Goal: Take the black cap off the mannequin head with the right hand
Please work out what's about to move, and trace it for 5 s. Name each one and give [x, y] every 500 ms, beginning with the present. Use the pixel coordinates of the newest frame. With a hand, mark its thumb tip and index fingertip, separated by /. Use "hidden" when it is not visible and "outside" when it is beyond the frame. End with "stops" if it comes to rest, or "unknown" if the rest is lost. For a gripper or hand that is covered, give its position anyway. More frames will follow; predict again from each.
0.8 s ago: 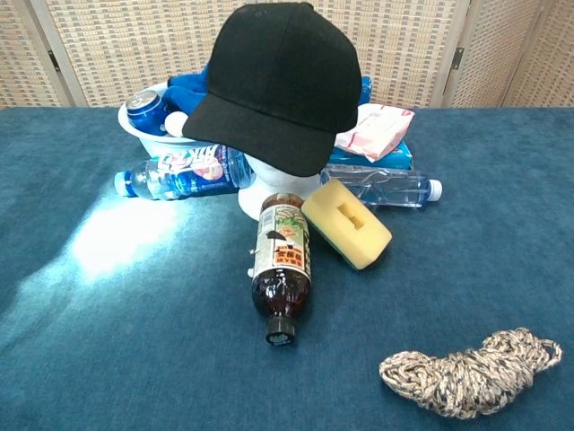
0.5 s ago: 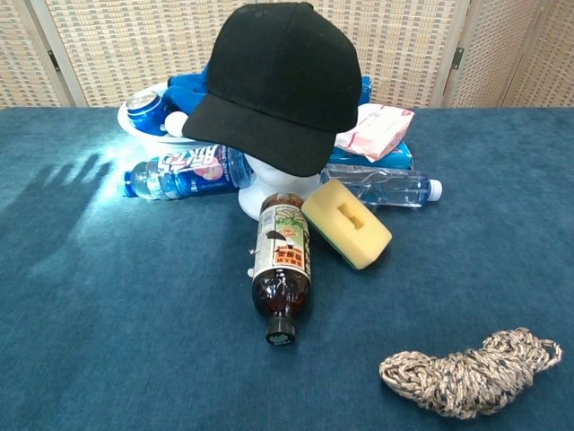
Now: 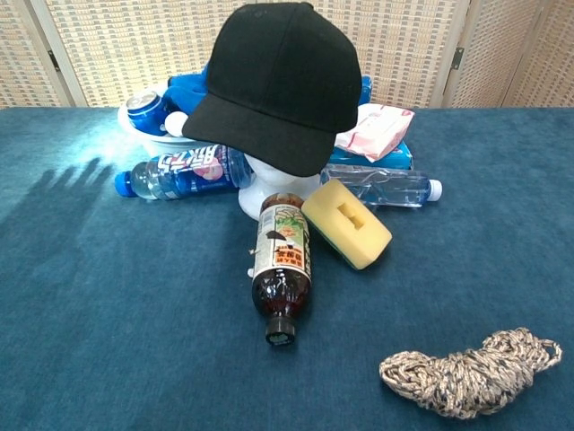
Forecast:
black baseball cap: [276, 88] [276, 88] [276, 88] [276, 88] [276, 88] [276, 88] [276, 88] [279, 80] [281, 68] [276, 52] [270, 41]
five-fingered robot hand: outside [572, 193]/[552, 66] [488, 194]/[414, 58] [380, 210]/[283, 79] [313, 213]/[216, 95] [274, 190]/[197, 92] [262, 181]/[201, 115] [252, 156]/[211, 119] [242, 129]/[221, 118] [233, 77]/[217, 70] [226, 27]/[218, 19]

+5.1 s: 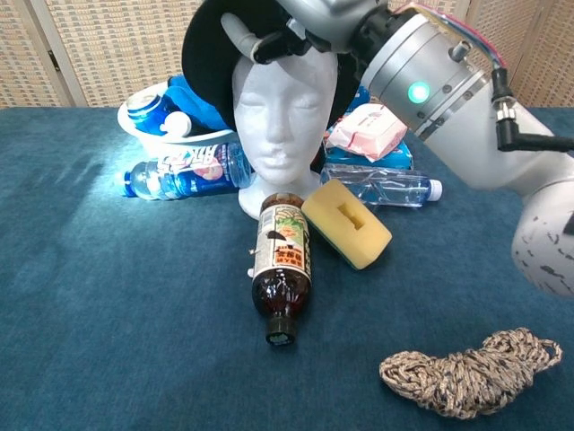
black baseball cap: [269, 40] [257, 32] [254, 22] [275, 8] [346, 3] [399, 13] [432, 46] [455, 88] [460, 118] [472, 144] [479, 164]
five-fingered robot hand: [224, 17]/[218, 9] outside outside outside outside outside outside [491, 1]/[480, 0] [495, 53]/[482, 49] [536, 118]/[521, 113] [554, 191]/[512, 144]

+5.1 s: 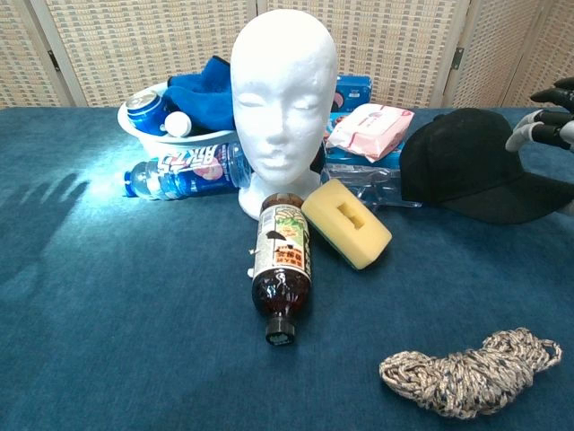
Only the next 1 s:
black baseball cap: [480, 168] [481, 180] [481, 190]
five-fingered robot hand: [556, 206]/[508, 148] [572, 224]/[510, 127] [572, 229]/[552, 113]

